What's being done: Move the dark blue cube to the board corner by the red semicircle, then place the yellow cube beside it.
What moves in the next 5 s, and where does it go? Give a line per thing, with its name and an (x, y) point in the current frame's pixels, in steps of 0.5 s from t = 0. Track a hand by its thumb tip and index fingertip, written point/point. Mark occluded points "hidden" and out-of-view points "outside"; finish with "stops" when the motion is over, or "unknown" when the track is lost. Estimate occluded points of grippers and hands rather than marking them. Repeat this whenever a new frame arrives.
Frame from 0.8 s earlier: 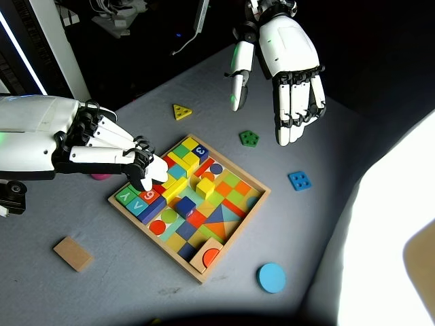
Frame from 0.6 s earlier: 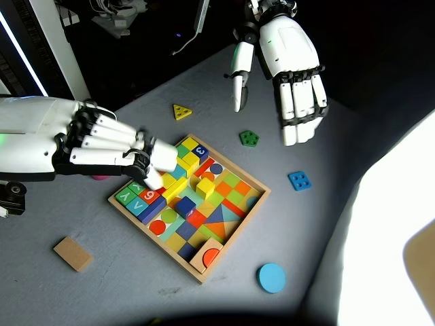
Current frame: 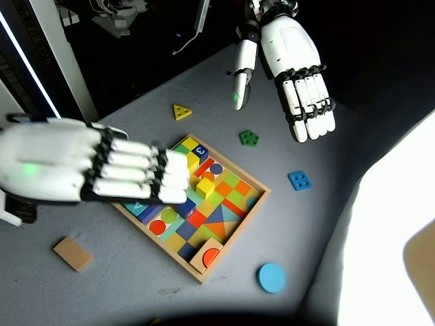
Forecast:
dark blue cube: (185, 207) hidden hidden hidden hidden hidden hidden hidden hidden (188, 251) (188, 251)
left robot hand: (139, 148)/(184, 159) (160, 162)/(204, 203) (175, 154)/(218, 192) (172, 161)/(212, 201) (173, 163)/(212, 204) (172, 181)/(209, 225) (171, 200)/(206, 248) (174, 203)/(211, 253) (181, 185)/(220, 233) (188, 159)/(232, 203) (193, 140)/(237, 175)

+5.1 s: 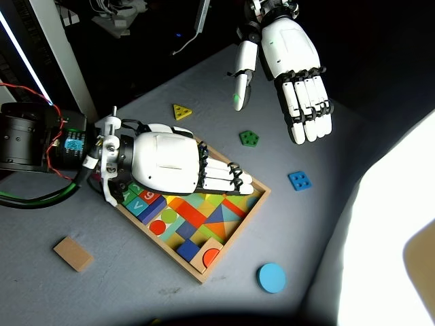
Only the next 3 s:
left robot hand: (194, 138)/(238, 172) (194, 144)/(235, 176) (191, 146)/(231, 180) (184, 173)/(223, 212) (183, 185)/(223, 229) (184, 191)/(225, 236) (199, 191)/(245, 245)

